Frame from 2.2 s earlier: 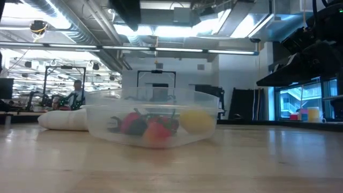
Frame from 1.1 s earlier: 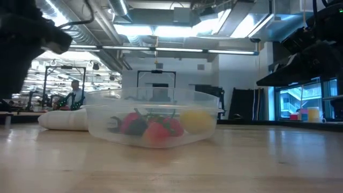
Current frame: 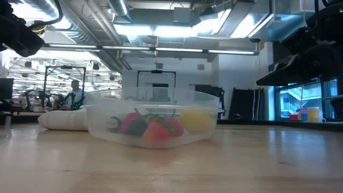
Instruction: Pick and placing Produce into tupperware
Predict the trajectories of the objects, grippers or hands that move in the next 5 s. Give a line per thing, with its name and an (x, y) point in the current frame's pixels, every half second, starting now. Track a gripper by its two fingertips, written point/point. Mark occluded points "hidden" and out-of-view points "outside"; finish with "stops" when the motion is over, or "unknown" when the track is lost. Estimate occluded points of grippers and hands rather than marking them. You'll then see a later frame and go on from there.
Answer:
robot's left gripper: outside outside outside outside outside outside outside outside outside outside (30, 111)/(27, 101)

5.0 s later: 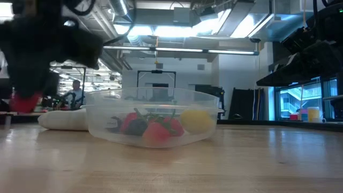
red strawberry: (25, 102) (115, 58) (136, 92) (135, 105) (131, 106) (110, 122) (106, 126) stops
robot's left gripper: (30, 111)/(27, 101) (137, 59)/(135, 47) (143, 95)/(140, 90) (139, 110)/(136, 107) (138, 110)/(135, 106) (132, 110)/(125, 96) (73, 70)/(76, 56) outside outside outside outside

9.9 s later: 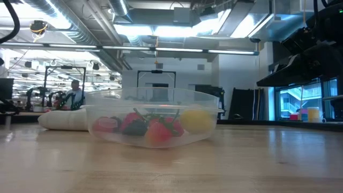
robot's left gripper: outside outside outside outside outside outside outside outside outside outside (107, 81)/(102, 68)

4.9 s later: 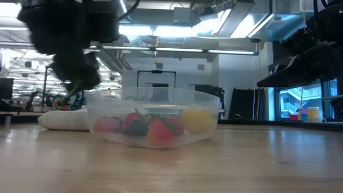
dark grape bunch: (81, 79) (108, 76) (114, 75) (114, 75) (115, 75) (122, 99) (130, 124) stops
robot's left gripper: (93, 88)/(87, 74) (127, 84)/(124, 73) (130, 84)/(125, 75) (129, 84)/(125, 75) (130, 84)/(125, 75) (132, 85)/(128, 76) (136, 87)/(130, 75) (130, 63)/(132, 53) (101, 76)/(110, 73) (101, 93)/(110, 94) (92, 104)/(100, 105)
robot's right gripper: (262, 86)/(255, 88) (261, 86)/(255, 88) (261, 86)/(255, 88) (261, 86)/(255, 88) (261, 86)/(255, 88) (261, 86)/(255, 88) (261, 86)/(255, 88) (261, 86)/(255, 88) (260, 82)/(253, 84) stops

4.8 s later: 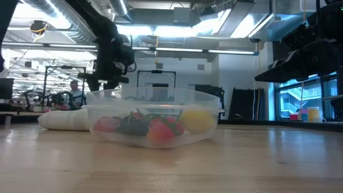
robot's left gripper: (96, 99)/(104, 101) (90, 111)/(99, 113) (87, 118)/(97, 120) (88, 119)/(97, 121) (88, 119)/(97, 121) (90, 120)/(95, 121) (90, 120)/(93, 121) (90, 120)/(93, 121) (86, 120)/(90, 121) stops

